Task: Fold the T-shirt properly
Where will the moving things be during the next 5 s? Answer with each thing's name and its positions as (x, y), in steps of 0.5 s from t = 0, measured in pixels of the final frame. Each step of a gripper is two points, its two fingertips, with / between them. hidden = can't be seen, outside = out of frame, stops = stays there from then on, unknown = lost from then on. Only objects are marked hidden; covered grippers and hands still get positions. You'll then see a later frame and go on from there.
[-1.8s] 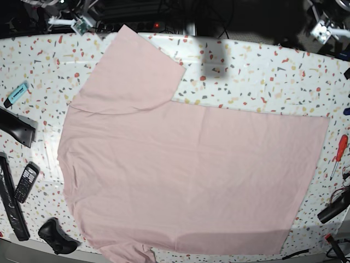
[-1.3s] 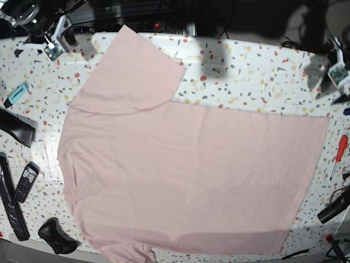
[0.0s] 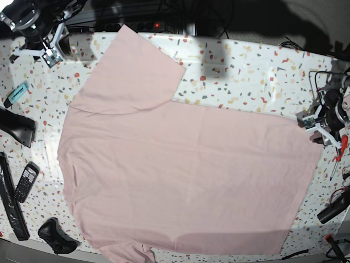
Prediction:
pink T-shirt: (178, 163) (178, 163) (178, 163) (178, 163) (180, 161) (181, 161) (181, 161) (182, 161) (183, 161) (183, 161) (184, 158)
robot's left gripper: (309, 133)/(306, 121) (307, 134)/(306, 125) (307, 127)/(307, 127) (310, 125)/(310, 124) (315, 116)/(315, 116) (316, 116)/(316, 116) (317, 116)/(317, 116) (318, 116)/(318, 116) (319, 116)/(319, 116) (319, 116)/(319, 116) (323, 111)/(323, 111)
robot's right gripper: (73, 59)/(67, 65) (72, 59)/(66, 64) (72, 58)/(66, 63) (72, 58)/(66, 63) (71, 59)/(59, 70) (82, 64)/(71, 77) (85, 64)/(79, 77) (113, 69)/(109, 82) (122, 65)/(120, 78) (118, 81)/(118, 81) (107, 80)/(107, 80)

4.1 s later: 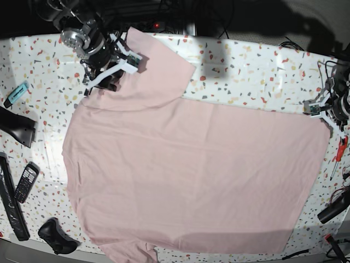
pink T-shirt: (183, 161) (183, 161) (184, 156) (185, 149) (184, 145) stops
robot's left gripper: (319, 116)/(319, 116) (318, 116)/(318, 116) (325, 110)/(325, 110) (325, 94)/(325, 93) (335, 106)/(335, 106) (326, 113)/(324, 100) (324, 114)/(322, 102) (328, 114)/(327, 101) (324, 112)/(324, 100) (326, 121)/(325, 108) (325, 120)/(325, 119)
robot's right gripper: (122, 69)/(120, 82) (117, 81)/(117, 82) (105, 76)/(104, 76) (109, 53)/(109, 54) (106, 46)/(106, 46) (107, 46)/(107, 47) (106, 46)/(106, 46) (108, 46)/(108, 46) (107, 46)/(107, 46) (105, 46)/(105, 47) (104, 48)/(104, 49)

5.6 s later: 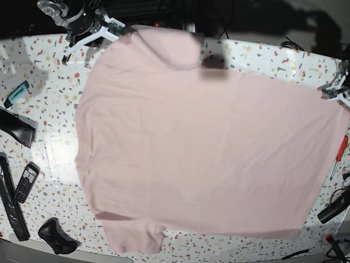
pink T-shirt: (197, 140) (204, 136) (205, 135) (205, 136) (201, 136) (196, 136) (192, 135) (190, 139) (189, 140) stops
robot's left gripper: (337, 87)/(337, 87) (337, 75)/(337, 75) (334, 79)/(334, 78) (334, 79)/(334, 78) (334, 79)/(334, 78) (333, 85)/(333, 84) (326, 90)/(326, 89) (329, 103)/(329, 103) (329, 124)/(329, 123) (331, 145)/(330, 145) (329, 151)/(328, 151)
robot's right gripper: (100, 48)/(100, 48) (96, 38)/(96, 39) (116, 44)/(110, 54) (126, 50)/(120, 58) (121, 61)/(121, 61) (93, 76)/(92, 76) (73, 67)/(73, 67) (75, 75)/(75, 76) (79, 96)/(79, 96) (66, 120)/(66, 120) (61, 136)/(60, 136)

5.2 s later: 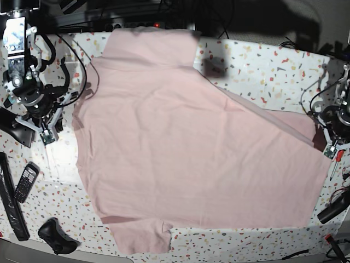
pink T-shirt: (189, 142) (189, 143) (189, 143) (190, 143) (190, 143) (190, 143) (190, 143) (189, 144) (189, 151) (190, 164) (189, 166)
robot's left gripper: (328, 156)/(327, 156) (332, 167)/(324, 163) (341, 176)/(333, 173) (331, 175)/(323, 171) (331, 175)/(323, 171) (331, 175)/(323, 171) (331, 175)/(323, 171) (331, 176)/(323, 172) (333, 174)/(325, 170) (338, 174)/(330, 171) (343, 171)/(335, 169)
robot's right gripper: (61, 136)/(60, 136) (63, 136)/(62, 137) (67, 138)/(61, 142) (87, 92)/(79, 103) (93, 68)/(88, 81) (100, 51)/(98, 64) (111, 57)/(108, 70) (110, 68)/(110, 69) (113, 124)/(113, 124) (103, 149)/(103, 149) (91, 154)/(90, 155)

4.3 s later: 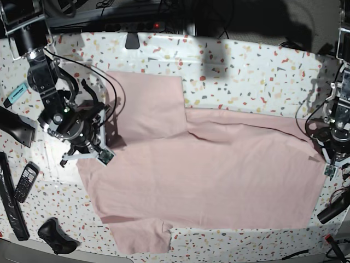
pink T-shirt: (190, 163) (190, 166) (189, 166) (188, 166) (187, 164) (181, 157) (176, 149) (173, 145) (171, 145) (171, 145) (173, 139)
robot's left gripper: (338, 174)/(330, 171) (342, 171)/(334, 168) (343, 171)/(335, 169) (326, 167)/(326, 167) (298, 156)/(297, 156) (295, 134)/(294, 134) (291, 113)/(291, 113) (291, 113)/(290, 113) (308, 121)/(303, 112) (305, 114)/(304, 113) (306, 87)/(306, 86)
robot's right gripper: (105, 150)/(104, 151) (94, 152)/(94, 152) (89, 157)/(82, 162) (88, 157)/(87, 157) (87, 143)/(87, 144) (88, 118)/(88, 118) (67, 97)/(67, 97) (57, 95)/(57, 95) (57, 94)/(57, 94) (56, 98)/(56, 98) (57, 93)/(57, 93)

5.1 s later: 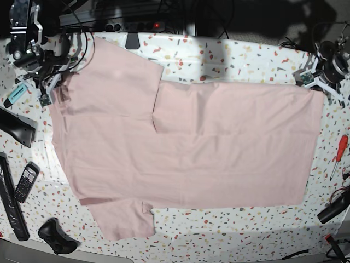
pink T-shirt: (174, 137) (174, 133) (174, 129) (174, 126) stops
robot's left gripper: (306, 83)/(305, 83) (306, 71)/(306, 70) (312, 81)/(308, 67) (322, 106)/(316, 92) (349, 129)/(340, 118) outside/(349, 122) outside/(349, 122) stops
robot's right gripper: (57, 88)/(57, 88) (37, 70)/(37, 70) (36, 69)/(35, 70) (41, 81)/(40, 81) (66, 72)/(61, 76) (85, 53)/(80, 57) (106, 19)/(103, 24) (91, 19)/(89, 24) (100, 18)/(94, 29) (106, 25)/(99, 36) (99, 25)/(92, 35)

